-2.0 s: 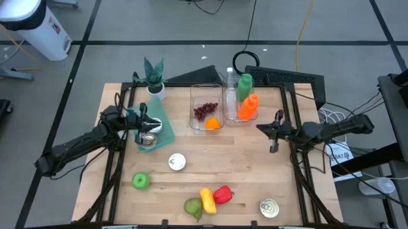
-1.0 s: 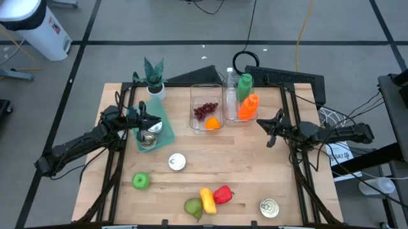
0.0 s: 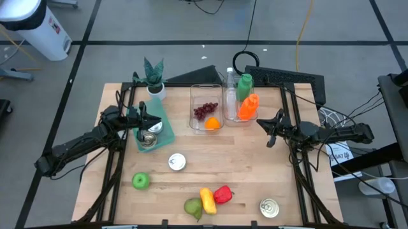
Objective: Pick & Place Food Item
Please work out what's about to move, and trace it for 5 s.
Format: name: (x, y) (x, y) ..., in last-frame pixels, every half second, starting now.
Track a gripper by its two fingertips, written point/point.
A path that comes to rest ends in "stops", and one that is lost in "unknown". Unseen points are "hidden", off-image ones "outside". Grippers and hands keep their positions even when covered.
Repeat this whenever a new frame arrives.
robot's right gripper: (255, 123)/(255, 123) (255, 123)/(255, 123) (255, 123)/(255, 123) (255, 123)/(255, 123) (257, 120)/(257, 120) (254, 128)/(255, 125) (232, 161)/(231, 149) (228, 187)/(225, 168) (226, 200)/(221, 182) (226, 204)/(219, 186) (226, 205)/(218, 188)

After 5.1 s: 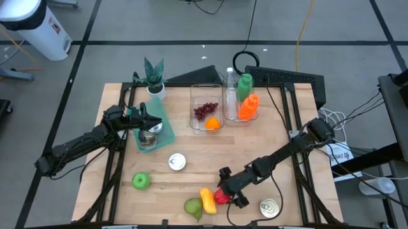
red bell pepper: (223, 195) (219, 191) (234, 163) (247, 139) (254, 130) (232, 119) (209, 109) (206, 109) stops
robot's right gripper: (226, 204)/(218, 188) (223, 198)/(216, 186) (227, 180)/(220, 165) (250, 144)/(247, 130) (254, 137)/(253, 124) (235, 127)/(237, 114) (204, 113)/(207, 101) (203, 115)/(207, 102) (202, 115)/(207, 99) (229, 123)/(230, 114) (248, 123)/(248, 123)

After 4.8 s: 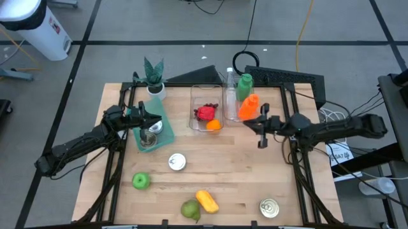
yellow papaya: (207, 201) (207, 201) (207, 201) (207, 201) (207, 201) (207, 201) (207, 201) (206, 199) (202, 191) (205, 185) (201, 176)
robot's right gripper: (243, 121)/(243, 121) (247, 125)/(247, 125) (246, 125)/(246, 125) (241, 139)/(241, 139) (212, 161)/(212, 161) (206, 196)/(206, 196) (206, 201)/(206, 201) (207, 202)/(207, 202) (207, 186)/(207, 186) (205, 182)/(205, 182) (204, 197)/(204, 197)

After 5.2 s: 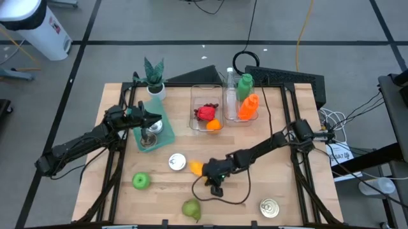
yellow papaya: (200, 169) (203, 162) (204, 163) (202, 164) (201, 165) (198, 160) (199, 163) (196, 166) (200, 155) (243, 132) (255, 127)
robot's right gripper: (205, 186)/(205, 186) (205, 176)/(205, 176) (206, 167)/(205, 165) (207, 167)/(206, 160) (209, 171)/(203, 158) (204, 165)/(199, 153) (203, 167)/(198, 156) (199, 169)/(196, 161) (202, 162)/(199, 151) (248, 138)/(246, 127) (257, 137)/(256, 127)

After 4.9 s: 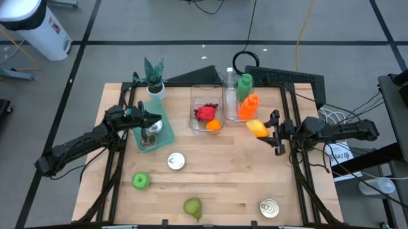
yellow papaya: (258, 128) (246, 122) (234, 116) (213, 99) (211, 95) (212, 95) (210, 96) stops
robot's left gripper: (162, 116)/(162, 118) (162, 116)/(162, 118) (161, 115)/(162, 117) (161, 115)/(162, 117) (161, 115)/(162, 117) (161, 115)/(162, 117) (162, 116)/(162, 118) (162, 116)/(162, 118) (161, 115)/(162, 117) (163, 125)/(163, 127) (167, 136)/(166, 138)
robot's right gripper: (258, 136)/(257, 126) (256, 138)/(255, 129) (236, 124)/(237, 114) (209, 104)/(212, 96) (212, 99)/(215, 91) (214, 101)/(217, 93) (214, 100)/(219, 90) (219, 100)/(221, 89) (256, 112)/(256, 112) (252, 122)/(252, 122) (252, 123)/(252, 123)

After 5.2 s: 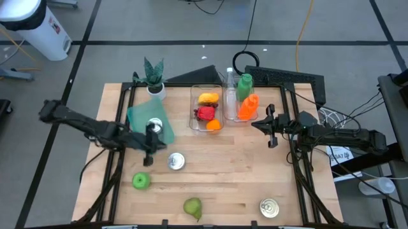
silver-topped can: (176, 162) (176, 162) (188, 159) (191, 159) stops
robot's left gripper: (167, 145)/(167, 148) (175, 160)/(174, 162) (187, 158)/(186, 160) (194, 156)/(194, 159) (183, 148)/(182, 150) (171, 125)/(171, 127) stops
robot's right gripper: (252, 123)/(252, 123) (252, 123)/(252, 123) (251, 123)/(251, 123) (249, 124)/(249, 124) (248, 125)/(248, 125) (244, 128)/(244, 128) (232, 133)/(232, 133) (211, 152)/(211, 150) (202, 161)/(199, 156) (200, 165)/(197, 160) (199, 165)/(196, 161)

